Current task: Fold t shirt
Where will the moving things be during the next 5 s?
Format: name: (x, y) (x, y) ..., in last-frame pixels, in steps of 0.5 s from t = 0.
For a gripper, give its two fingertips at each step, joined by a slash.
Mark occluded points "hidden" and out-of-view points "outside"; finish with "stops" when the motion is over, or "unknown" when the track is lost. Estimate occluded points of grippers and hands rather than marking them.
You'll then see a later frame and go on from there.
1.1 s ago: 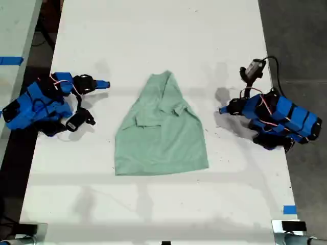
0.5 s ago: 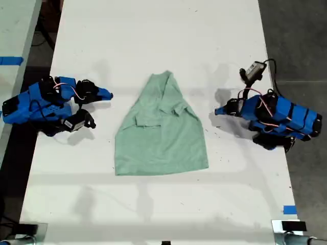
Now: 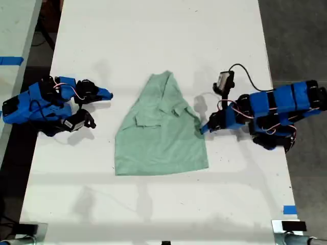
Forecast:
green t-shirt: (161, 131) (161, 131) (159, 131) (155, 131) stops
right gripper: (200, 131)/(202, 133) (198, 137)/(199, 139) (182, 131)/(184, 133) (158, 137)/(159, 139) (163, 131)/(164, 133) (190, 121)/(191, 123) (212, 115)/(213, 116) (216, 115)/(217, 117) stops

